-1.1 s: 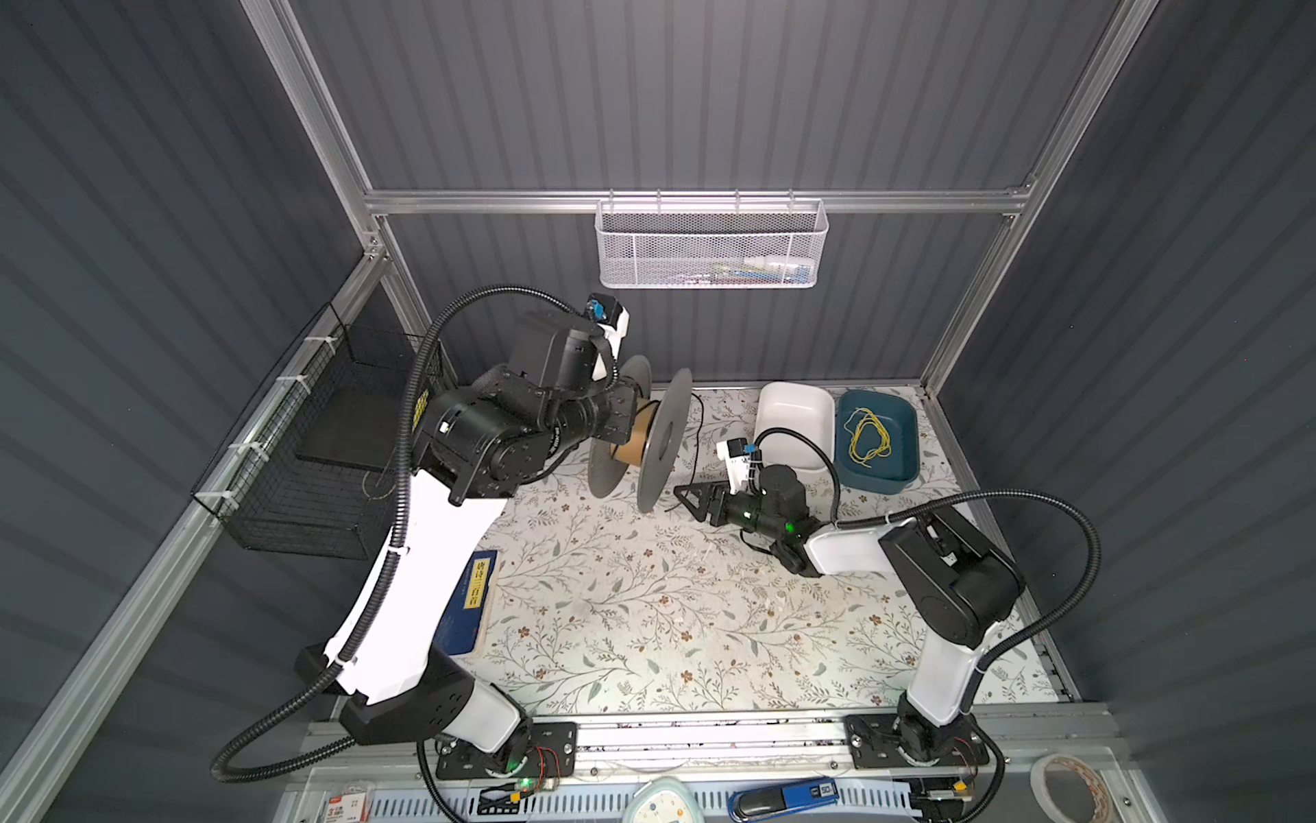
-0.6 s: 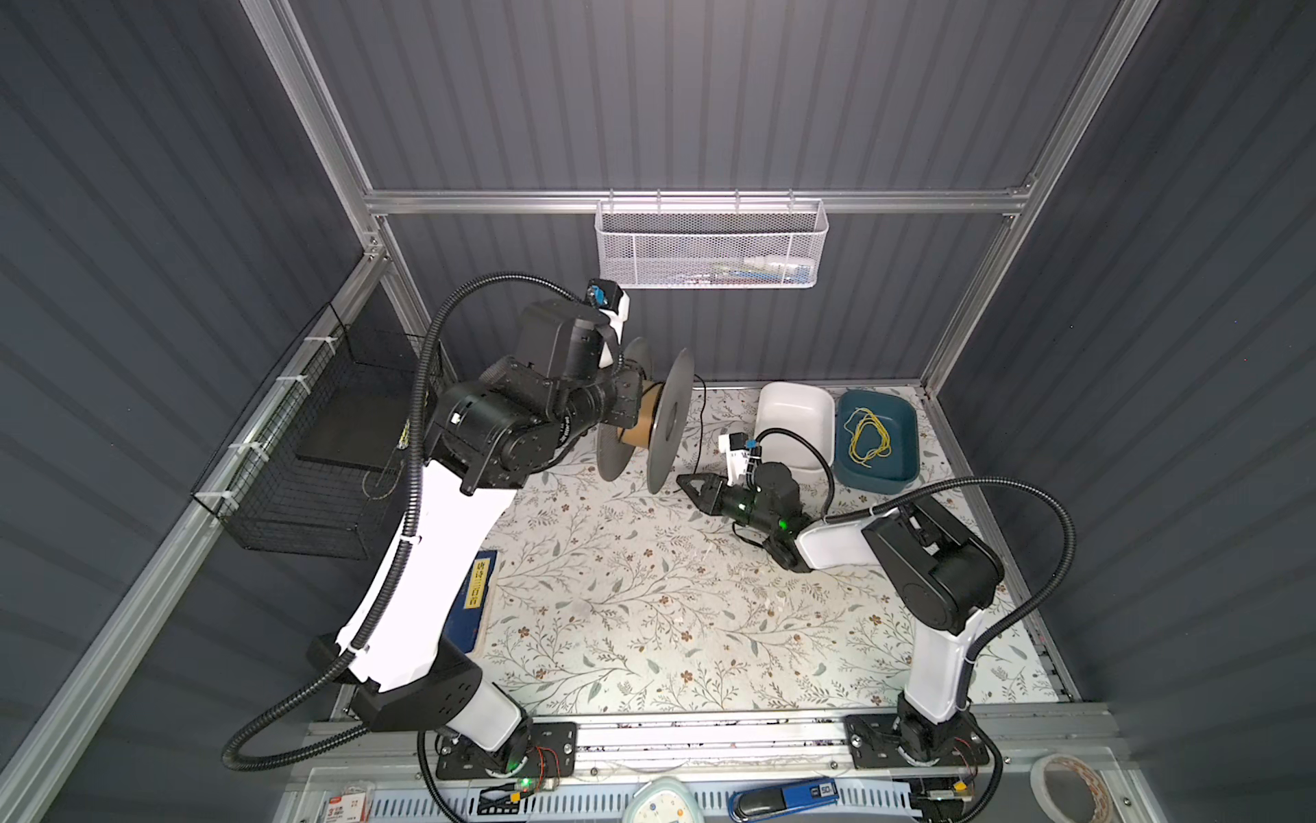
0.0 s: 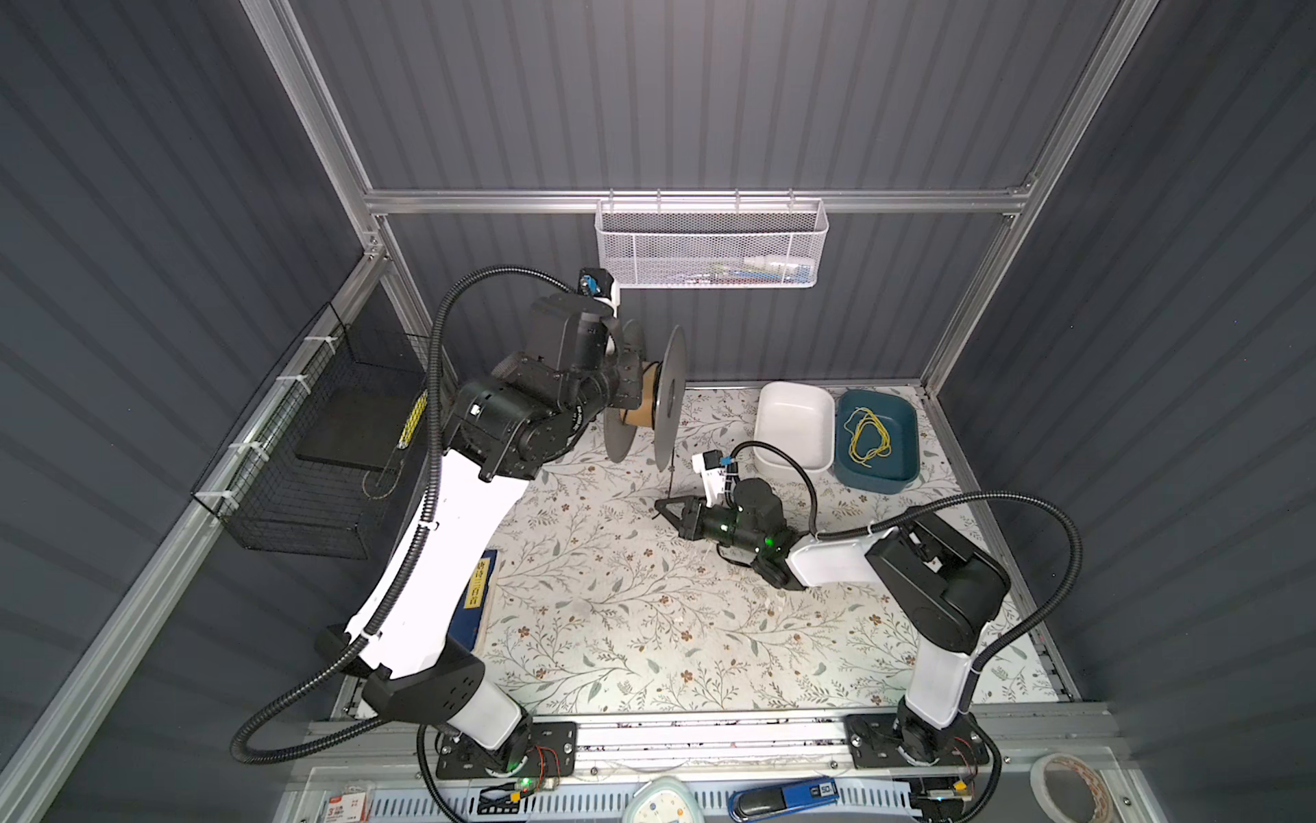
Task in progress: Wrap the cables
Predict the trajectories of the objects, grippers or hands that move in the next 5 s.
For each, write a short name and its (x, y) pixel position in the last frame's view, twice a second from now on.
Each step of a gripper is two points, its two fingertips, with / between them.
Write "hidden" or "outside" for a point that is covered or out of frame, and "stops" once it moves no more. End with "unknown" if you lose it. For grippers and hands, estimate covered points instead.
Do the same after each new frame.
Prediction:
grey cable spool: (646, 399) (633, 409) (636, 446) (647, 480) (653, 500) (655, 511) (654, 524) (656, 537) (664, 546) (675, 552) (679, 556)
thin black cable: (672, 453) (646, 490) (650, 504) (670, 499) (689, 488) (697, 491) (693, 508) (687, 527) hidden (614, 570) (618, 565)
left gripper: (646, 368)/(637, 401) (648, 381)/(631, 403) (661, 421)/(643, 438) (667, 462)/(649, 473) (674, 486)/(655, 491) (679, 500)/(658, 500) (679, 518)/(661, 511) (682, 540)/(666, 529) (692, 564)/(676, 553) (707, 580)/(690, 570) (711, 578)/(693, 567)
right gripper: (654, 502)/(656, 508) (639, 562)/(642, 568) (664, 540)/(666, 546) (684, 513)/(686, 519) (702, 488)/(704, 494) (716, 478)/(718, 484) (730, 469)/(732, 476) (739, 483)/(741, 491) (747, 489)/(750, 499) (758, 495)/(765, 513) (767, 500)/(780, 527)

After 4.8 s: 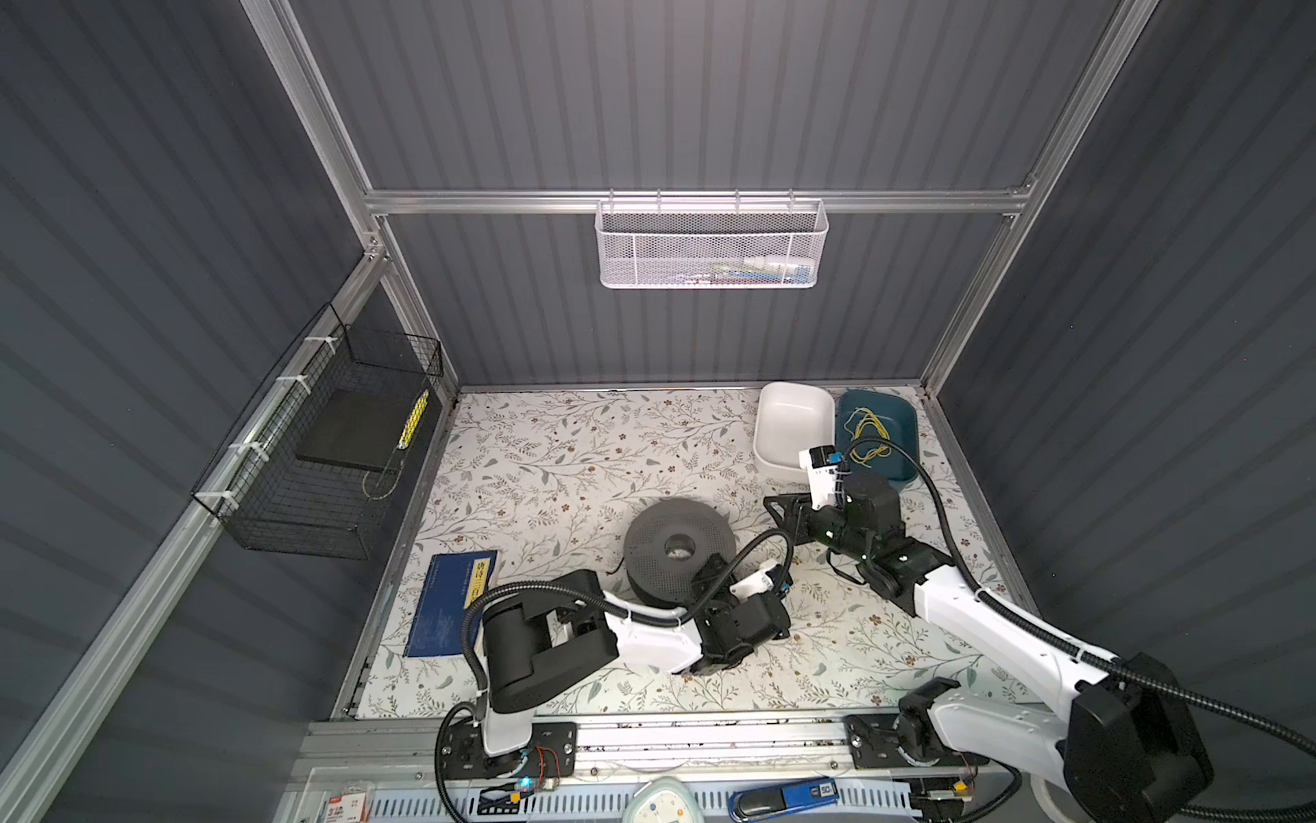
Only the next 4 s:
left gripper: (711, 580)/(695, 570) (709, 574)/(691, 562) (612, 534)/(639, 533) (528, 508)/(592, 514) (506, 525)/(566, 525) (514, 499)/(569, 500) stops
right gripper: (763, 498)/(775, 523) (773, 502)/(787, 533) (791, 513)/(830, 524) (812, 521)/(870, 516) (841, 508)/(900, 507) (859, 484)/(915, 487) stops

